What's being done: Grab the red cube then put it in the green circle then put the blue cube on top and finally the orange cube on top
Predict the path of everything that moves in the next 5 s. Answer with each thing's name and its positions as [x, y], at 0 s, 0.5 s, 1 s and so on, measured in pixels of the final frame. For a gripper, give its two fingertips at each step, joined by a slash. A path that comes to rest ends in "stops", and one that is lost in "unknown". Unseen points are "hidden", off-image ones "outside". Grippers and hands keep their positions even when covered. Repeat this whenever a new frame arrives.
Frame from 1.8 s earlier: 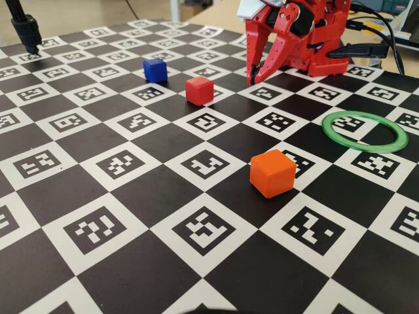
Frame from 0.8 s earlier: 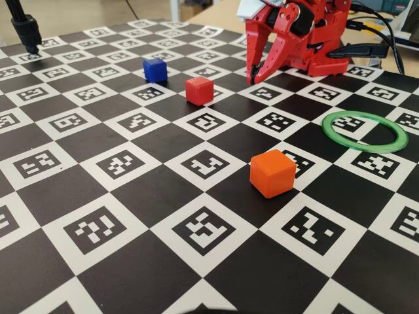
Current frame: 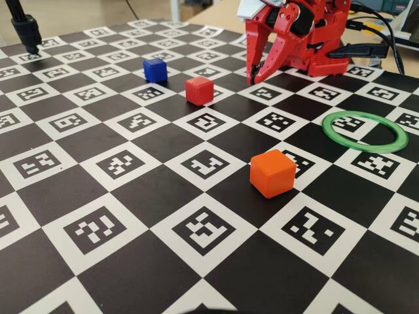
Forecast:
red robot gripper: [256, 82]/[250, 84] [256, 82]/[250, 84] [260, 83]/[254, 85] [264, 72]/[258, 73] [262, 34]/[259, 34] outside outside outside [172, 61]/[223, 54] [168, 82]/[218, 74] [166, 98]/[215, 90]

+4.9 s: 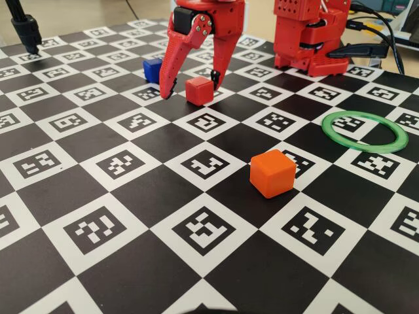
red cube: [200, 91] [200, 91] [201, 91] [207, 84] [215, 54] [234, 30] [294, 30] [353, 30] [370, 57] [377, 91] [369, 100]
red robot gripper: [166, 98]/[215, 90] [166, 99]/[216, 90] [169, 98]/[215, 90] [193, 92]/[218, 82] [201, 62]/[227, 52] [219, 38]/[246, 28] [279, 39]/[302, 29] [339, 40]/[359, 29] [356, 69]/[376, 56] [363, 104]/[382, 90] [356, 112]/[375, 98]

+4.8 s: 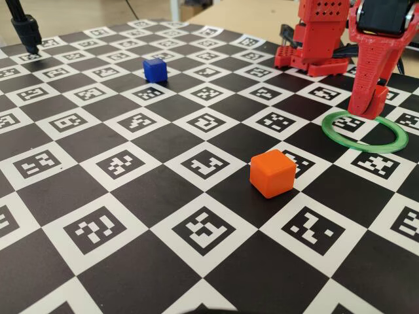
red cube: [369, 101] [370, 98] [374, 106] [374, 108] [368, 117] [366, 119] stops
red robot gripper: [355, 113]/[375, 99] [357, 111]/[376, 97] [361, 120]/[380, 105] [361, 120]/[380, 105] [356, 130]/[374, 116] [354, 132]/[373, 117] [353, 133]/[372, 118] [348, 136]/[371, 118] [356, 122]/[376, 104] [329, 65]/[345, 50] [252, 13]/[277, 8]

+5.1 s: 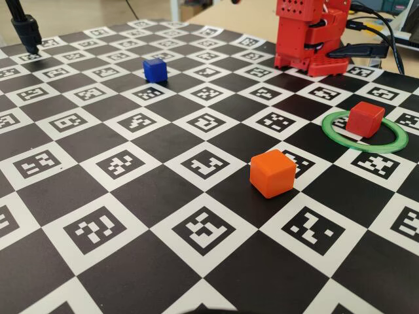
red robot gripper: [235, 3]/[262, 0] outside outside [119, 24]/[163, 25] [132, 58]/[172, 52] [128, 68]/[170, 63] [132, 78]/[174, 71] [133, 81]/[175, 73] [126, 78]/[171, 73] [122, 75]/[170, 72] [122, 74]/[170, 72]

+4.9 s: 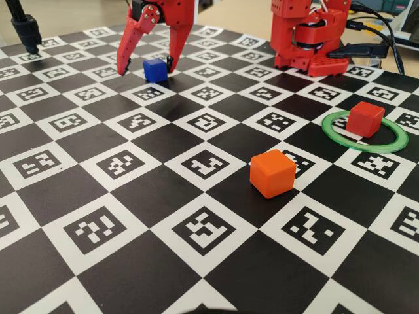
blue cube: [155, 70] [155, 70] [155, 70] [162, 69] [152, 27] hidden hidden hidden [378, 24] [376, 40] [375, 56]
red robot gripper: [122, 75]/[170, 72] [124, 74]/[170, 72] [138, 77]/[170, 72] [149, 75]/[174, 71] [137, 35]/[166, 32] outside outside outside [360, 38]/[383, 21] [358, 54]/[381, 37] [357, 69]/[379, 52]

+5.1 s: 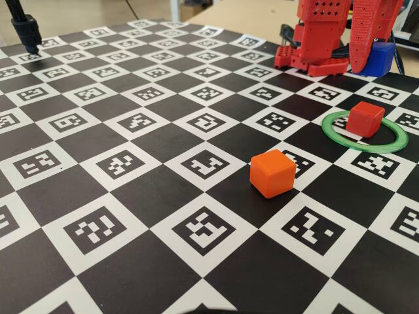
blue cube: [375, 59] [368, 64] [371, 69] [379, 74] [377, 81] [374, 88] [374, 91] [373, 93] [374, 94] [374, 94] [372, 97]
red robot gripper: [357, 72]/[378, 56] [352, 77]/[373, 61] [356, 82]/[375, 66] [365, 88]/[383, 71] [362, 94]/[380, 78] [359, 101]/[378, 84] [359, 104]/[378, 87] [359, 106]/[377, 89] stops

